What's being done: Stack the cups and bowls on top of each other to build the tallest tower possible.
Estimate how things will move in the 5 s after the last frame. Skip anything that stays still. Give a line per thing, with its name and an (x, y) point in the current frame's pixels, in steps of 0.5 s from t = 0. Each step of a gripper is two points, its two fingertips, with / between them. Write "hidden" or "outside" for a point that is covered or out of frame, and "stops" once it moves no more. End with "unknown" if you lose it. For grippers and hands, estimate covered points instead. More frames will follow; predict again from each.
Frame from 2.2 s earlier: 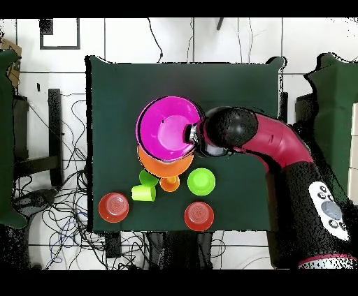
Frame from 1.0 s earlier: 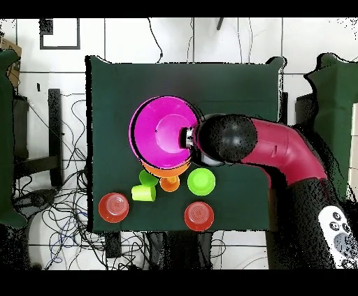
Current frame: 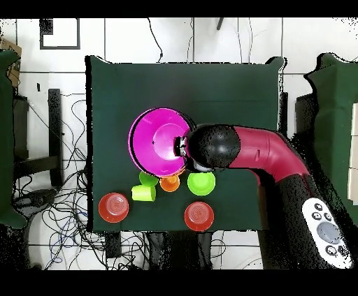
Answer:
large magenta bowl: (162, 142) (162, 144) (160, 144) (159, 144) (164, 145) (170, 145) stops
gripper: (190, 146)/(190, 146) (189, 146)/(189, 146) (187, 145)/(187, 145) (186, 145)/(186, 145) (186, 145)/(186, 145) (180, 145)/(192, 144) (180, 145)/(192, 144) (179, 143)/(192, 142) (179, 136)/(192, 135) (180, 126)/(193, 125) (184, 105)/(199, 105)

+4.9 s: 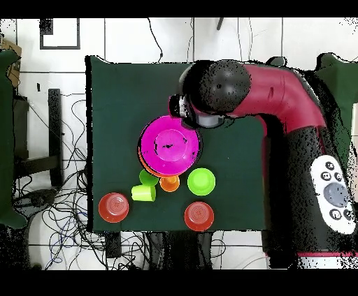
gripper: (184, 108)/(198, 107) (182, 83)/(196, 83) (190, 77)/(203, 78) (209, 76)/(222, 77) (244, 83)/(257, 85) (247, 84)/(260, 85) (231, 91)/(242, 91) (222, 96)/(233, 96) (225, 94)/(237, 94) (216, 103)/(227, 103) (207, 113)/(218, 113)

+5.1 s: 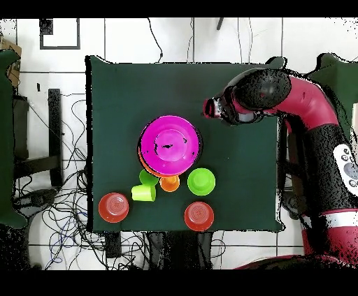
gripper: (207, 114)/(218, 113) (205, 113)/(216, 112) (201, 115)/(212, 114) (200, 119)/(210, 118) (199, 122)/(210, 121) (207, 125)/(217, 123) (210, 128)/(221, 127) (204, 134)/(214, 133) (198, 141)/(207, 139) (195, 143)/(205, 141) (195, 143)/(205, 141)

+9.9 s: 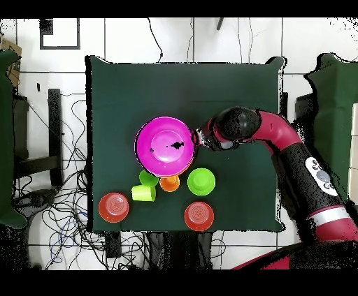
large magenta bowl: (164, 146) (173, 144) (178, 143) stops
large orange bowl: (166, 150) (174, 147) (179, 146) stops
gripper: (190, 141)/(199, 140) (202, 140)/(211, 138) (221, 131)/(231, 128) (227, 127)/(237, 123) (232, 127)/(242, 123) (239, 141)/(250, 137) (244, 155)/(255, 151) (228, 168)/(238, 163) (202, 168)/(212, 162) (201, 173)/(210, 167) (228, 187)/(238, 182)

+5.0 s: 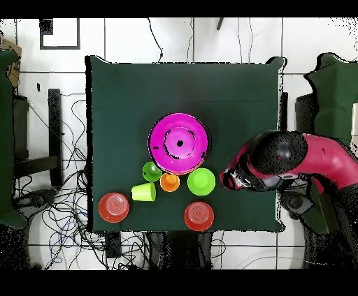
gripper: (225, 185)/(235, 180) (232, 199)/(242, 194) (227, 210)/(236, 204) (223, 207)/(232, 201) (222, 198)/(231, 192) (213, 184)/(222, 179) (204, 182)/(213, 177) (212, 189)/(221, 185) (211, 195)/(220, 191) (203, 203)/(212, 198) (203, 205)/(212, 201)

